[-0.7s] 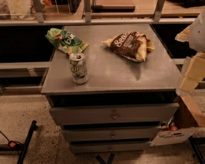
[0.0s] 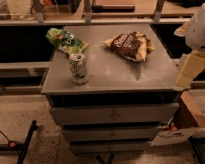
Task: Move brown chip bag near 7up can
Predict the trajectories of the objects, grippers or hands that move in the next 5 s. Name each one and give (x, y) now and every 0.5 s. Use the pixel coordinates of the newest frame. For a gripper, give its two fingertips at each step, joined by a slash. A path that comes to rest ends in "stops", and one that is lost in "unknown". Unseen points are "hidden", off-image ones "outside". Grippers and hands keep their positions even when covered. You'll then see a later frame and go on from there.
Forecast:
brown chip bag: (130, 46) (130, 46) (130, 46) (130, 46) (130, 46) (130, 45) (129, 45) (130, 43) (131, 44) (130, 47) (125, 49)
robot gripper with yellow fingers: (178, 89)/(175, 33) (164, 78)/(164, 26) (150, 67)/(153, 19) (139, 59)/(144, 17) (136, 58)/(141, 24) (133, 57)/(138, 31) (137, 57)/(136, 40) (137, 55)/(137, 45) (138, 52)/(139, 45) (138, 51)/(140, 45) (135, 54)/(136, 47)

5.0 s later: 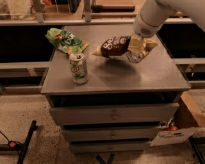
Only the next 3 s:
brown chip bag: (125, 49) (119, 51) (116, 52) (114, 53) (113, 53) (112, 55) (111, 59)
robot gripper with yellow fingers: (135, 54)/(136, 47) (129, 56)/(130, 50) (125, 57)/(127, 51) (123, 58)/(125, 51) (122, 59)/(124, 52) (121, 60)/(123, 51) (121, 64)/(121, 49)

